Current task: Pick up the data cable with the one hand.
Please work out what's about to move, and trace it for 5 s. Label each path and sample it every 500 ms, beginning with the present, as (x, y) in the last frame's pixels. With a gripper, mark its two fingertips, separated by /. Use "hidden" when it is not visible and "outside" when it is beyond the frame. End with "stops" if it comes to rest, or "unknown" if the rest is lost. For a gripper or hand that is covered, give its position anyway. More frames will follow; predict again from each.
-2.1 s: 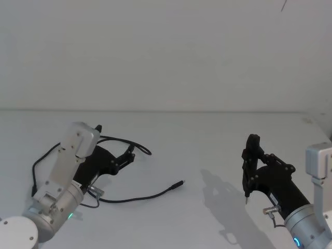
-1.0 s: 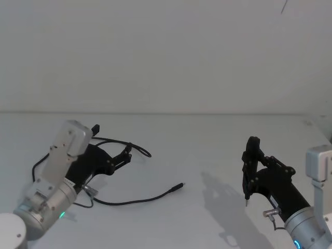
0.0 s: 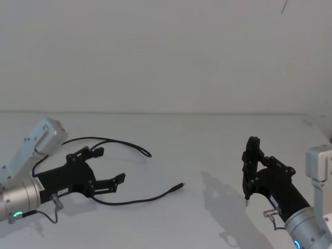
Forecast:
black data cable: (104, 167) (104, 167) (104, 167) (104, 167) (104, 167) (104, 167) (104, 167) (104, 160) (104, 152) (102, 146) (101, 150)
left gripper: (103, 151)/(124, 176) (109, 168)/(124, 195) (114, 178)/(127, 206) (120, 177)/(132, 204) (128, 178)/(141, 204) (134, 183)/(144, 205) (139, 192)/(143, 204) (139, 180)/(142, 188) (139, 168)/(140, 173) (135, 157)/(137, 162) (133, 163)/(135, 168)

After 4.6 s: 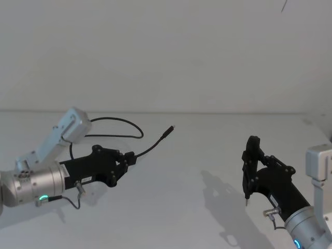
black data cable: (101, 144) (101, 152) (101, 157) stops
black electric screwdriver: (251, 165) (251, 165) (248, 158) (240, 143) (220, 128) (199, 121) (184, 116) (178, 111) (179, 107) stops
left gripper: (134, 155)/(136, 160) (133, 165)/(134, 170) (132, 173)/(134, 178) (132, 176)/(133, 181) stops
right gripper: (245, 154)/(257, 150) (245, 154)/(257, 150) (243, 146)/(256, 143) (235, 130)/(249, 127) (216, 114)/(230, 112) (195, 108)/(208, 106) (180, 103)/(194, 101) (173, 99)/(187, 97) (175, 95)/(188, 93) (176, 95)/(189, 93) (175, 98)/(188, 96)

